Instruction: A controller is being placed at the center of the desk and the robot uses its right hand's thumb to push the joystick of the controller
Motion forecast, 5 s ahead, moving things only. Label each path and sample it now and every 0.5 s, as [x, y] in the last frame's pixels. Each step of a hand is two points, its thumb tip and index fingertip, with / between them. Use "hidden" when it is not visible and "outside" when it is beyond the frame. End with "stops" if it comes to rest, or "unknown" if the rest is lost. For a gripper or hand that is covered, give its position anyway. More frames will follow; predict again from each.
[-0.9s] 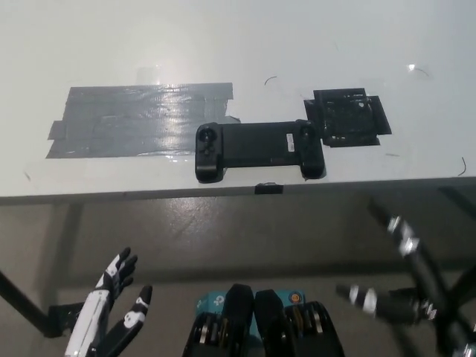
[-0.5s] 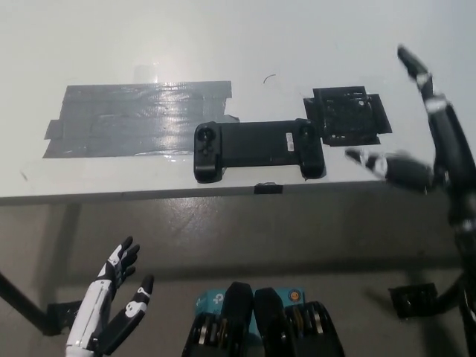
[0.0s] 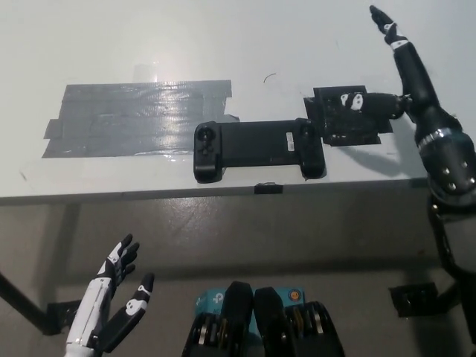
left robot hand: [151, 274]/[131, 235] [152, 266]/[132, 227] [153, 261]/[133, 223] [153, 256]/[134, 218] [154, 252]/[135, 214] [154, 247]/[135, 209] [152, 244]/[133, 207] [152, 240]/[132, 202] stops
right robot hand: [332, 100]/[371, 7] [315, 105]/[352, 29] [305, 121]/[336, 53] [300, 129]/[329, 64] [298, 127]/[329, 64] [299, 124]/[331, 62] [300, 122]/[334, 64] [299, 118]/[334, 60] [295, 72]/[335, 0] [321, 134]/[364, 43] [331, 252]/[365, 166]

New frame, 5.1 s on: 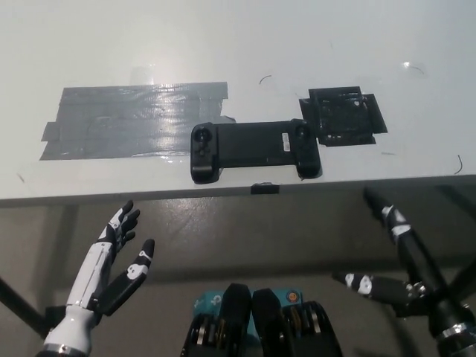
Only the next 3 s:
left robot hand: [151, 239]/[132, 201] [151, 261]/[132, 225] [153, 262]/[135, 225] [153, 261]/[134, 224] [151, 264]/[134, 226] stops
right robot hand: [333, 276]/[365, 190] [322, 295]/[345, 211] [322, 296]/[344, 212] stops

